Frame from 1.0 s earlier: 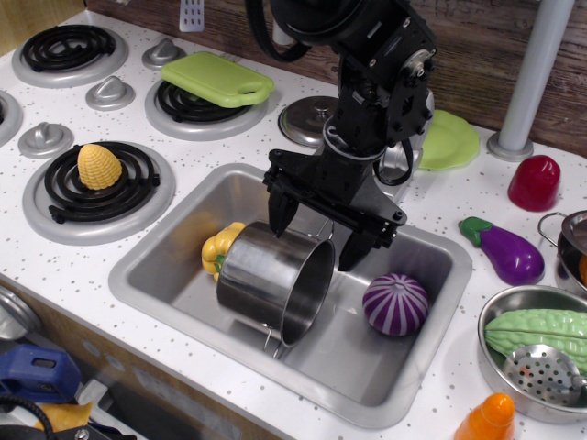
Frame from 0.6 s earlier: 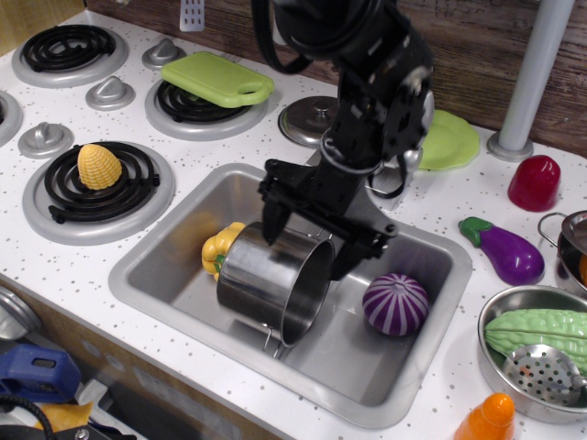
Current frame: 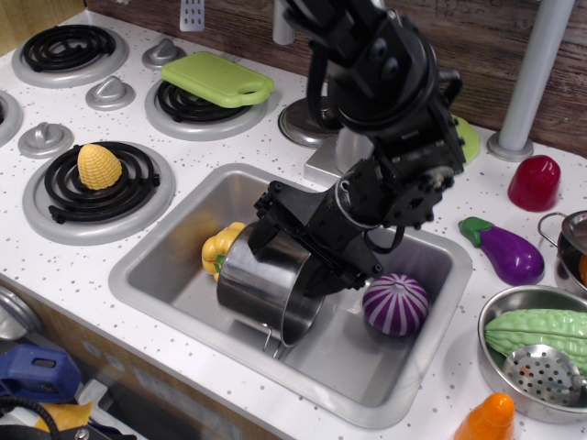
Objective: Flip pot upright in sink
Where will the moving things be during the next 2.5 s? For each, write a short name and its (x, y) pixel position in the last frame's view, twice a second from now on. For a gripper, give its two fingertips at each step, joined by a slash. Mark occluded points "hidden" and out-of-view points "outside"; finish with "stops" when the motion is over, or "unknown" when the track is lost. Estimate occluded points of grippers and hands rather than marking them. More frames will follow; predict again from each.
stainless steel pot: (276, 283) (275, 283) (268, 279) (279, 283) (312, 293) (300, 296)
black robot gripper: (253, 252)/(306, 295) (260, 253)/(302, 296) (251, 247)/(278, 266) (249, 248)/(269, 261) (255, 267)/(270, 274) (243, 257)/(278, 281)

